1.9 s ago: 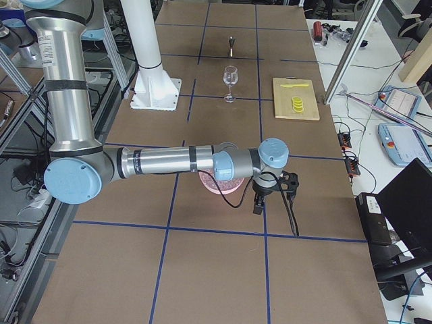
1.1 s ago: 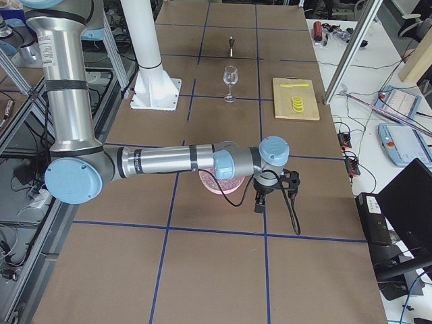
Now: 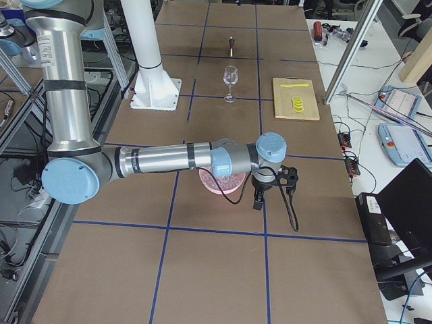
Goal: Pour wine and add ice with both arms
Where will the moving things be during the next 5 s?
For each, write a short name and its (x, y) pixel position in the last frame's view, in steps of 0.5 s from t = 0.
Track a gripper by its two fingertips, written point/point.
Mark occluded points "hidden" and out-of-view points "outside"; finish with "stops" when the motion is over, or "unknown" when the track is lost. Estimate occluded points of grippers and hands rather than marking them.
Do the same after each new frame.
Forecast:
robot's left gripper: (239, 4)/(236, 11) (236, 11)/(234, 17) (228, 19)/(227, 25) (223, 24)/(222, 29) (221, 29)/(218, 34) (219, 37)/(216, 44) (219, 42)/(216, 48) (221, 43)/(218, 50) (225, 43)/(224, 51) (227, 46)/(226, 53) (229, 46)/(228, 53)

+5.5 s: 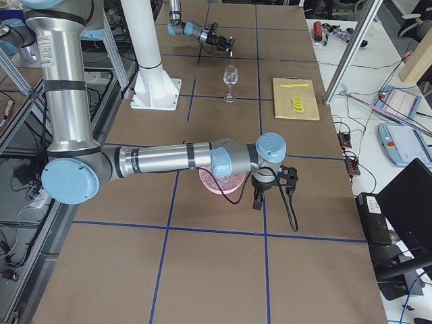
steel jigger: (232, 47) (232, 47) (232, 47) (232, 47) (233, 46) (235, 44) (234, 46) (232, 51) (229, 57) stops
robot's left gripper: (230, 48)/(229, 53) (230, 49)/(230, 52) (230, 49)/(230, 52) (231, 48)/(231, 51) (232, 49)/(231, 50) (235, 47)/(235, 49) (237, 46)/(237, 48) (237, 48)/(236, 51) (232, 61)/(230, 64) stops

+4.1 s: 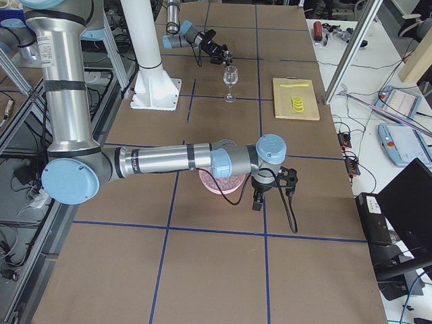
steel jigger: (228, 58) (229, 58) (230, 57) (232, 57) (233, 57) (234, 57) (234, 57) (234, 57) (235, 57) (235, 56) (236, 53)
robot's left gripper: (231, 64)/(228, 66) (230, 62)/(227, 65) (233, 63)/(231, 66) (237, 61)/(235, 64) (238, 61)/(235, 64) (238, 60)/(236, 63) (238, 60)/(236, 62) (238, 60)/(236, 62) (238, 60)/(236, 62) (239, 59)/(236, 62) (240, 57)/(237, 59)

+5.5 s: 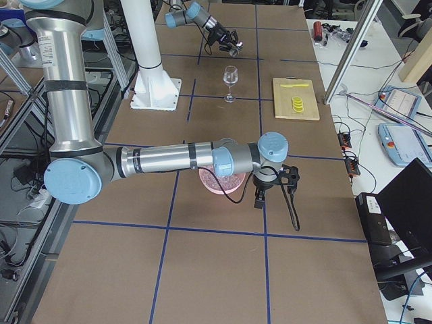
steel jigger: (237, 49) (233, 43) (233, 40) (232, 38) (232, 37) (233, 37) (234, 39) (234, 41) (234, 43) stops
robot's left gripper: (239, 51)/(237, 54) (236, 46)/(233, 49) (235, 39)/(233, 42) (234, 38)/(232, 41) (232, 42)/(231, 44) (234, 41)/(233, 43) (235, 41)/(234, 43) (235, 44)/(234, 46) (235, 46)/(234, 48) stops

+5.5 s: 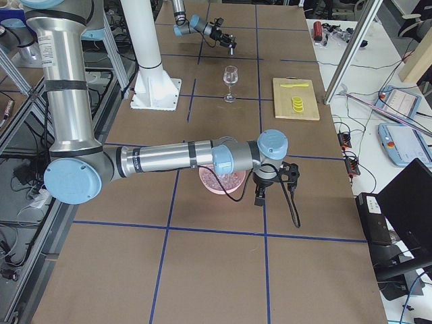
clear ice cube: hidden hidden (217, 176) (217, 176) (217, 176) (217, 176) (217, 176) (217, 176) (219, 159) (222, 128) (226, 97)
robot's left gripper: (234, 47)/(232, 50) (231, 43)/(227, 48) (223, 43)/(218, 48) (219, 36)/(212, 41) (225, 26)/(219, 31) (229, 23)/(223, 29) stops
robot's right gripper: (261, 180)/(258, 202) (261, 179)/(259, 200) (257, 164)/(257, 184) (242, 145)/(242, 164) (231, 154)/(228, 171) (225, 161)/(219, 177) (223, 166)/(217, 181) (222, 171)/(218, 179) (222, 166)/(221, 170) (231, 131)/(230, 135) (229, 90)/(228, 93)

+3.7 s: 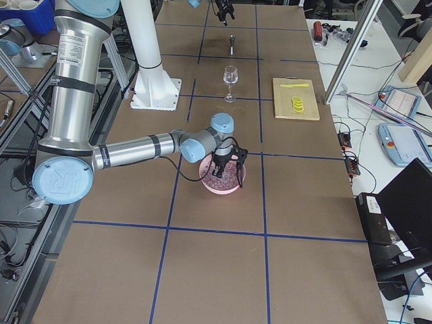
clear ice cube: (217, 176) (220, 145) (224, 114) (226, 85) (223, 66) (228, 67) (229, 73) (231, 79) hidden hidden hidden
robot's left gripper: (230, 22)/(224, 28) (230, 22)/(224, 28) (230, 22)/(224, 28) (233, 19)/(227, 25) (234, 18)/(229, 23) (234, 18)/(229, 22) (233, 17)/(228, 22) (234, 16)/(229, 22) (235, 13)/(231, 20) (239, 8)/(235, 13) outside/(240, 5)
robot's right gripper: (221, 173)/(219, 177) (225, 152)/(224, 156) (232, 111)/(230, 115) (226, 75)/(224, 78) (224, 64)/(222, 67) (229, 65)/(227, 68) (231, 63)/(227, 70) (236, 68)/(229, 81) (243, 99)/(238, 113) (254, 140)/(254, 157) (250, 173)/(253, 193)

